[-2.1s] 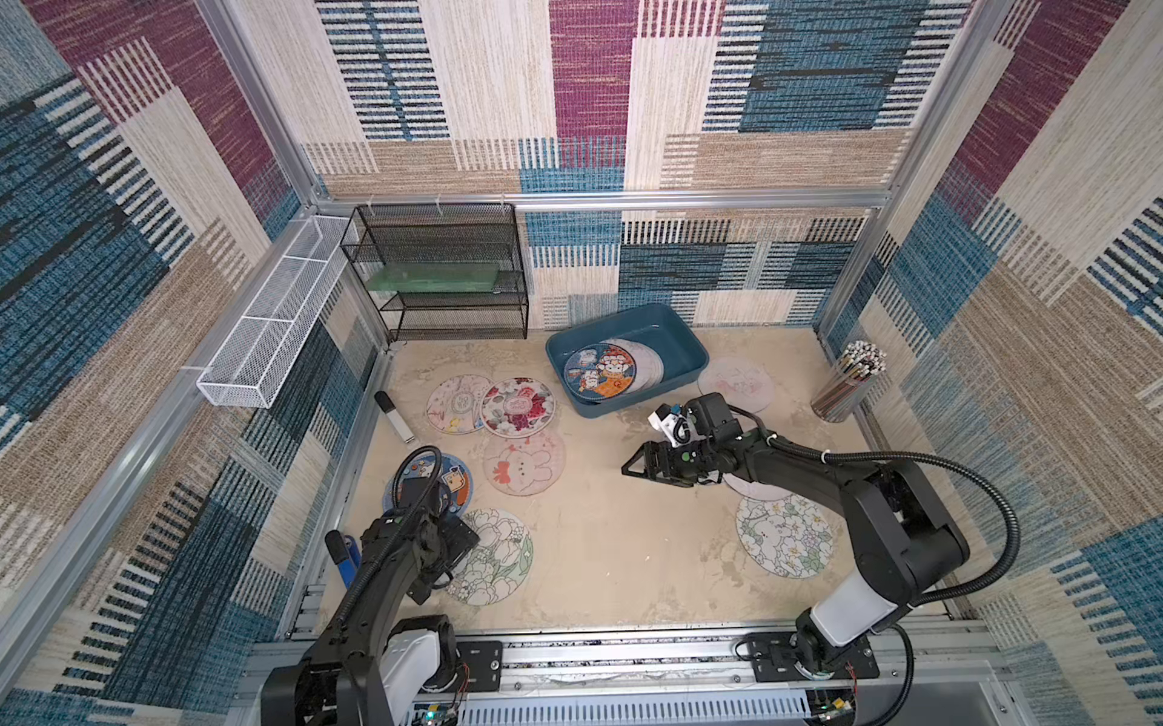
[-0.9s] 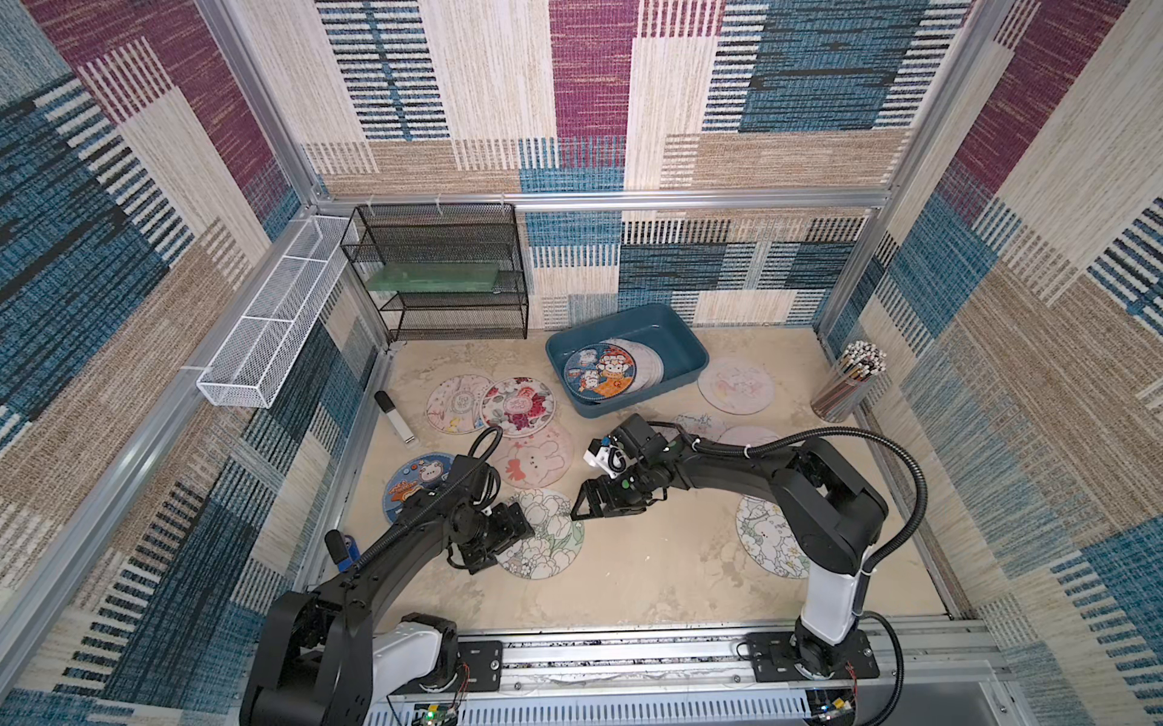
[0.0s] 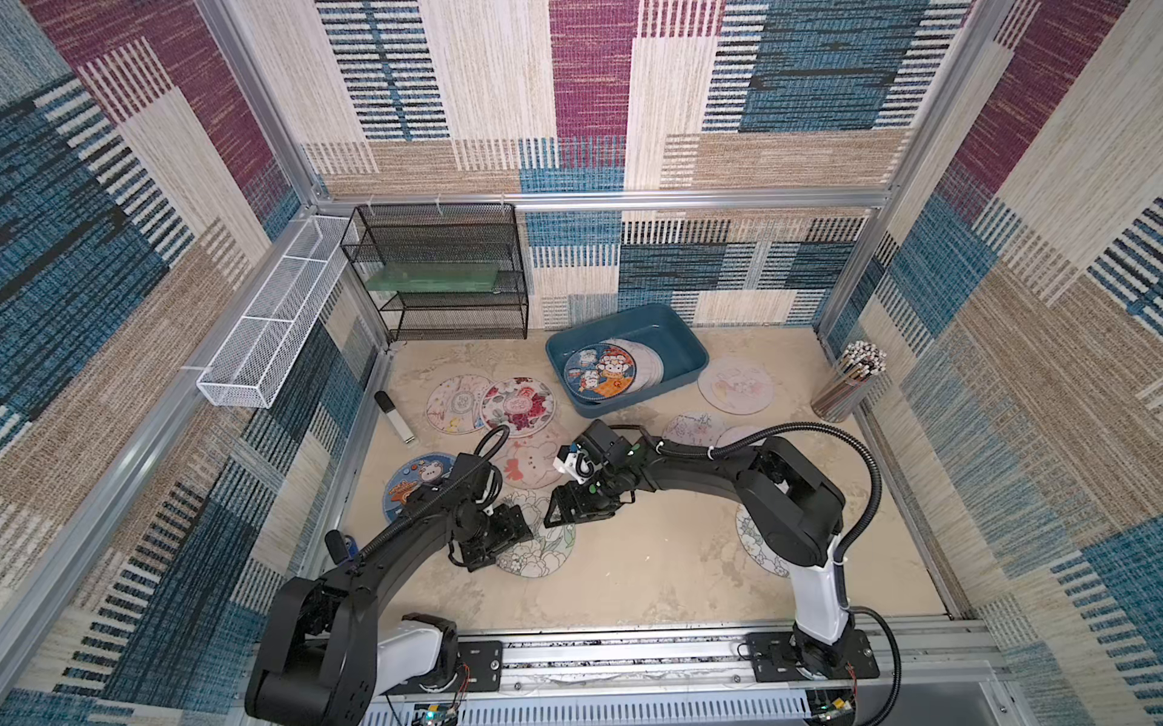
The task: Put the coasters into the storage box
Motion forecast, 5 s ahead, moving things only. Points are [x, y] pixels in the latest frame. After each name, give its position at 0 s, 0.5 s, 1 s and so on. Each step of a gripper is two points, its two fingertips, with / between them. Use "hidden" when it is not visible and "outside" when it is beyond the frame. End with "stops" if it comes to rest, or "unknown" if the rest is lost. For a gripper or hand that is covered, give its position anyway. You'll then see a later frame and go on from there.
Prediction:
green and white floral coaster: [532, 534] [532, 530] [532, 526] [523, 490] [566, 407] [611, 356] [618, 357] [606, 369] stops
robot's left gripper: [498, 558]/[532, 537] [499, 553]/[520, 541] [509, 544]/[510, 543] [520, 497]/[520, 497] [558, 410]/[559, 409] [613, 353]/[613, 353] [609, 365]/[610, 365] [572, 371]/[600, 365] [566, 355]/[598, 350] [569, 407]/[602, 400] [584, 438]/[616, 429]
robot's right gripper: [547, 526]/[575, 522] [550, 523]/[577, 521] [553, 520]/[580, 519] [593, 507]/[626, 509] [613, 496]/[646, 501] [625, 500]/[659, 508] [629, 499]/[663, 508] [639, 487]/[673, 498] [680, 459]/[717, 477] [704, 423]/[741, 438] [697, 419]/[733, 428]

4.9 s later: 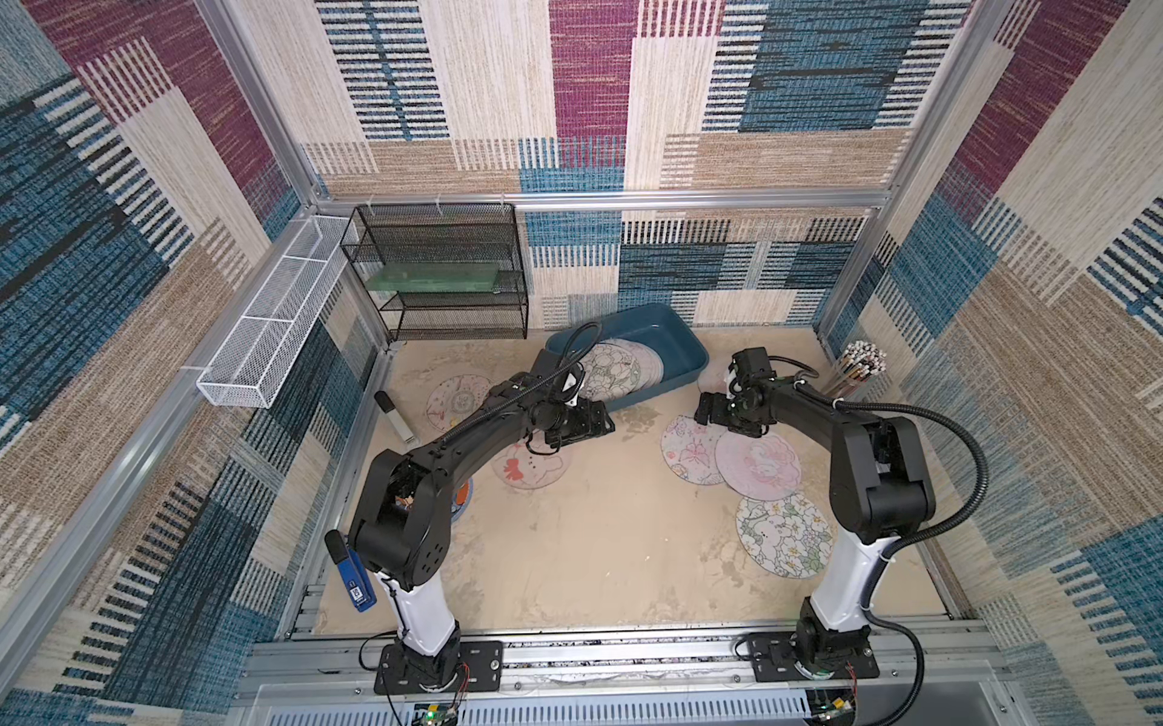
pastel pink floral coaster: [700, 448] [700, 448] [698, 454] [696, 478] [696, 495] [697, 497] [696, 497] [694, 492] [692, 489] [690, 486] [683, 476]
robot's left gripper: [582, 436]/[614, 428] [595, 446]/[626, 437] [597, 446]/[628, 438] [596, 450]/[628, 441] [603, 449]/[636, 442] [647, 457]/[677, 457] [653, 471]/[680, 475] [657, 471]/[683, 476] [657, 471]/[682, 476] [656, 471]/[680, 476] [618, 461]/[650, 461]
robot's right gripper: [696, 417]/[733, 426] [694, 415]/[730, 422] [684, 416]/[719, 420] [648, 449]/[681, 447] [660, 458]/[695, 464] [693, 507]/[733, 529] [708, 518]/[740, 544] [707, 503]/[732, 526] [709, 500]/[725, 514] [720, 512]/[722, 514] [703, 482]/[706, 484]

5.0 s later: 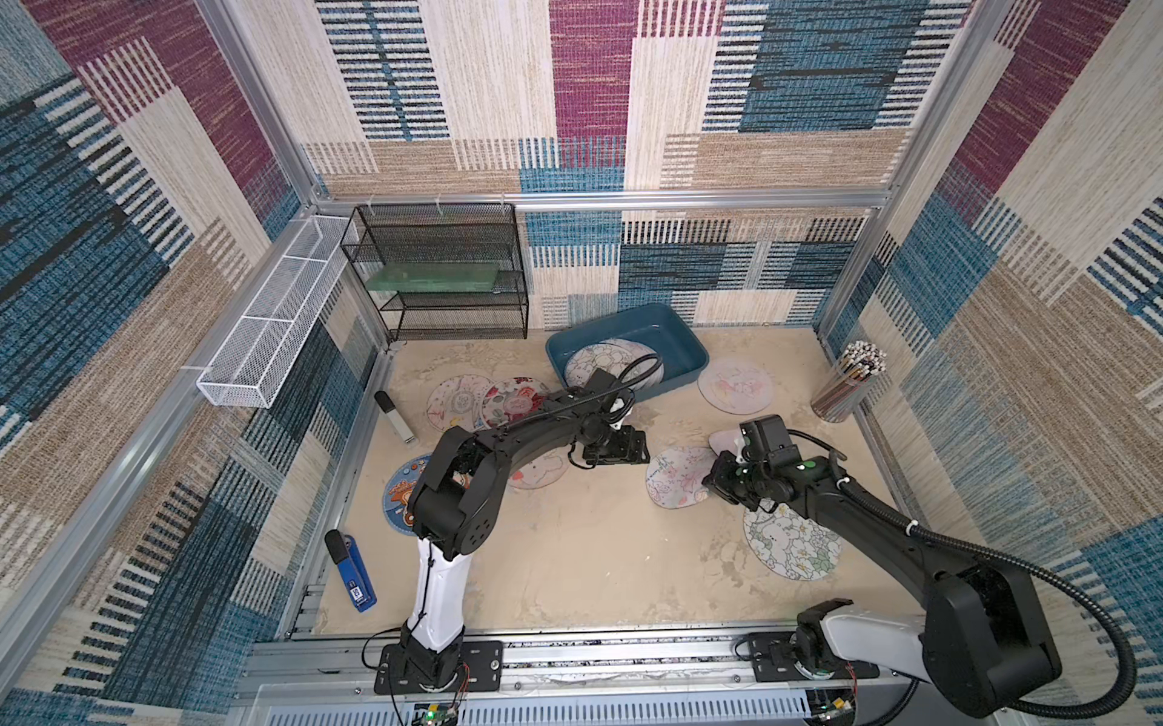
pastel pink floral coaster: [683, 476] [673, 423] [641, 361] [622, 360] [610, 368] stops
pink bunny coaster: [531, 456] [531, 456] [531, 456] [531, 456] [531, 456] [531, 456] [531, 456] [531, 456] [531, 456] [544, 453] [568, 453]
robot's left gripper: [618, 461]/[650, 461] [587, 460]/[618, 455] [569, 471]/[602, 464] [555, 475]/[588, 467] [551, 477]/[585, 469] [545, 472]/[579, 462] [511, 461]/[545, 447] [479, 454]/[511, 436] [483, 443]/[513, 430] [502, 440]/[530, 431] [547, 465]/[575, 460]
robot's right gripper: [703, 482]/[706, 484] [676, 422]/[678, 424] [641, 355]/[643, 356] [599, 338]/[601, 339] [635, 361]/[644, 366] [638, 350]/[664, 363] [628, 347]/[658, 358] [593, 395]/[624, 400] [588, 427]/[619, 430] [599, 420]/[628, 423] [602, 426]/[631, 429]

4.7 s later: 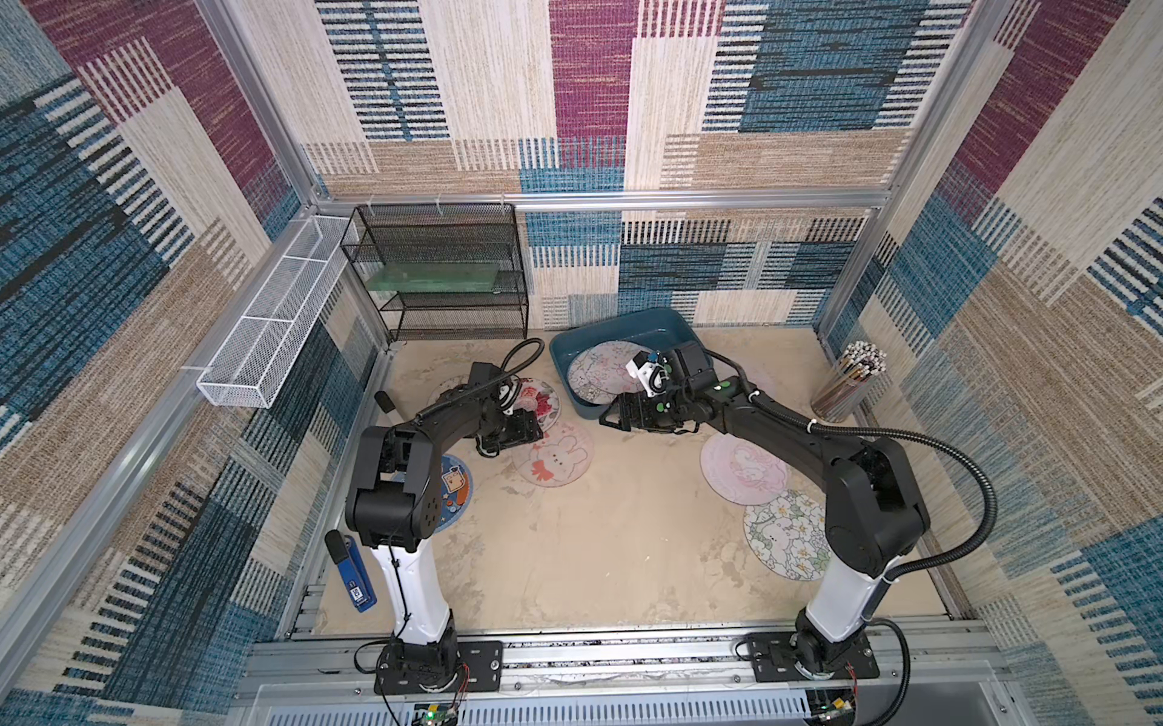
pink bunny coaster: [552, 452] [578, 453] [590, 454] [589, 454] [587, 454] [582, 451] [580, 453] [565, 436] [580, 381] [618, 350] [622, 363]
robot's left gripper: [515, 448]/[543, 441] [557, 472]/[584, 468] [531, 471]/[560, 464] [541, 454]/[567, 448] [549, 453]/[572, 447] [551, 453]/[571, 449] [556, 457]/[560, 456] [553, 435]/[554, 435] [571, 383]/[572, 383] [612, 349]/[613, 349] [610, 365]/[610, 365]
robot's right gripper: [601, 420]/[630, 423] [609, 431]/[640, 435] [614, 445]/[643, 449] [609, 448]/[636, 451] [604, 450]/[628, 452] [600, 452]/[622, 454] [599, 451]/[621, 452] [611, 457]/[638, 462] [619, 455]/[652, 463] [629, 452]/[660, 461] [634, 448]/[664, 458]

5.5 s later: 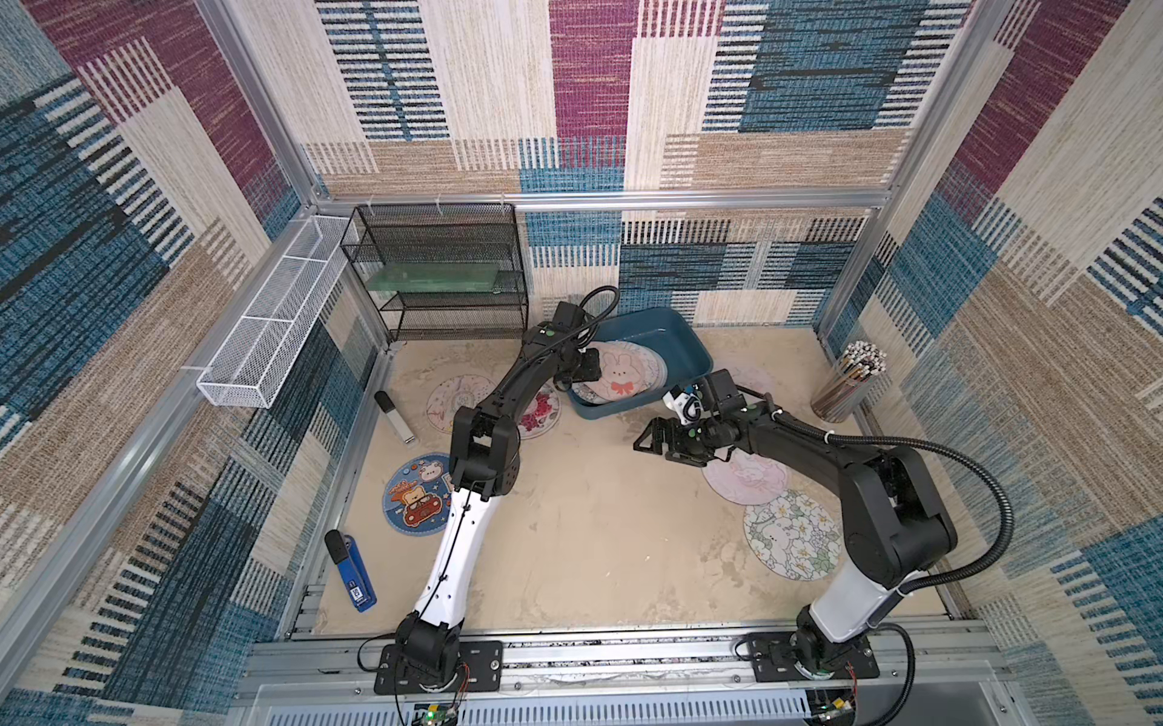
pale pink coaster: [745, 468] [745, 468] [745, 468] [745, 468] [700, 479] [676, 490] [674, 490] [671, 486] [674, 492] [681, 485] [683, 423]
robot's left gripper: [585, 374]/[601, 373] [577, 365]/[606, 363] [628, 399]/[656, 399] [650, 427]/[679, 426] [646, 440]/[675, 439] [631, 462]/[660, 462] [632, 477]/[658, 478] [634, 479]/[657, 481] [633, 479]/[657, 481] [628, 477]/[654, 478] [598, 469]/[627, 467]
robot's right gripper: [635, 446]/[666, 456] [689, 430]/[724, 447] [756, 441]/[795, 465] [752, 444]/[791, 465] [704, 448]/[741, 461] [697, 456]/[732, 471] [687, 487]/[721, 499] [678, 488]/[705, 498] [691, 491]/[703, 495] [697, 480]/[702, 482] [689, 421]/[694, 422]

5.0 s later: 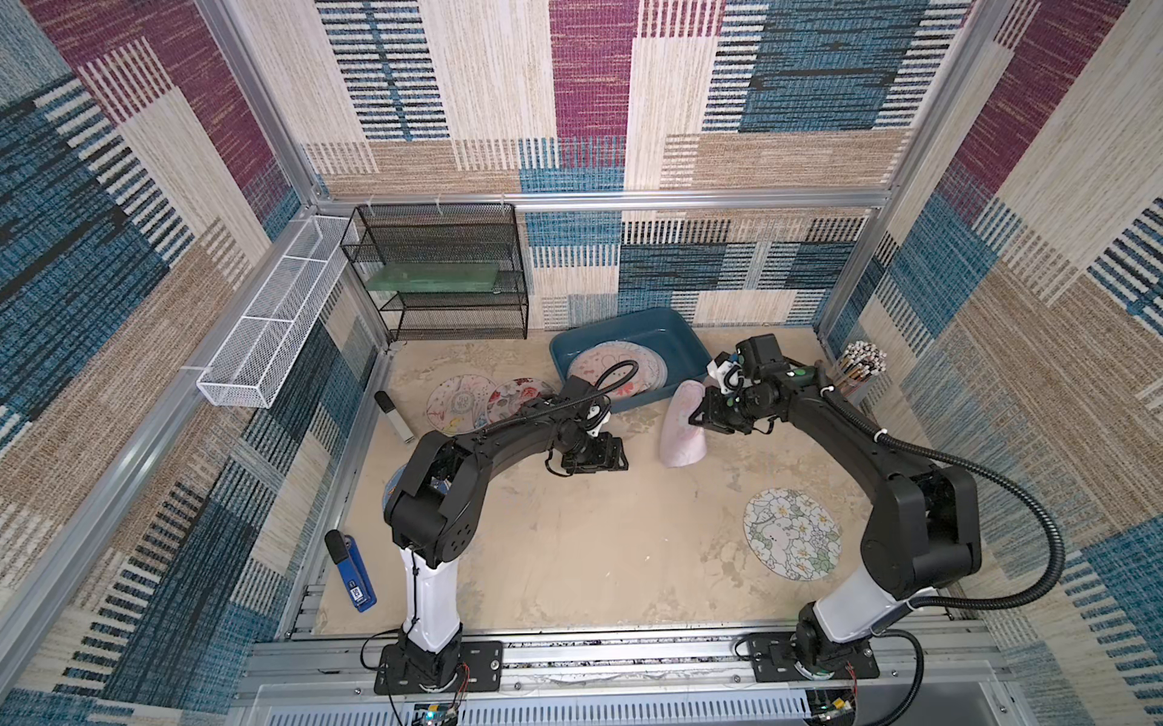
pale pink coaster: [683, 423] [645, 361] [611, 358] [611, 367] stops
robot's left gripper: [598, 469]/[627, 467] [578, 469]/[607, 463] [571, 473]/[601, 468] [568, 474]/[597, 468] [568, 473]/[598, 467] [576, 467]/[606, 462] [587, 467]/[616, 463] [591, 469]/[620, 465] [601, 468]/[630, 464] stops
robot's right gripper: [689, 421]/[694, 422] [652, 359]/[656, 360] [618, 354]/[622, 356] [622, 360]/[638, 368] [631, 351]/[660, 365] [665, 373]/[699, 387] [742, 436]/[780, 459] [812, 492]/[849, 530] [817, 503]/[849, 544] [813, 507]/[843, 550] [811, 516]/[843, 558]

